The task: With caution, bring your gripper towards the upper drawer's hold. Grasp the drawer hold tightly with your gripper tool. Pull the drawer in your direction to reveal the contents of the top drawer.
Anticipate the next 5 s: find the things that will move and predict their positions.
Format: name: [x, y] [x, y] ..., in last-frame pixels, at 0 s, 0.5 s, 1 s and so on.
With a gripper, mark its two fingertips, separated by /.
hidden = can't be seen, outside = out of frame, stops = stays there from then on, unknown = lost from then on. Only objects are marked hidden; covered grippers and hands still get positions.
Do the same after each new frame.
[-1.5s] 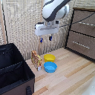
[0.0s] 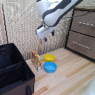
gripper: [53, 35]/[46, 40] [53, 32]/[48, 38] [55, 30]/[50, 37] [60, 25]/[55, 33] [68, 23]/[64, 31] [77, 21]/[72, 30] [81, 20]/[77, 29] [86, 19]/[82, 28] [91, 20]/[87, 29] [92, 21]/[88, 30] [91, 23]/[89, 28]

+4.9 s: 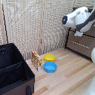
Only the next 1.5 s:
brown fabric drawer with rope handle: [85, 23] [85, 23] [84, 26] [83, 28]
gripper: [91, 24]/[89, 29] [91, 24]/[90, 25] [86, 25]/[85, 27] [78, 29]/[78, 30]

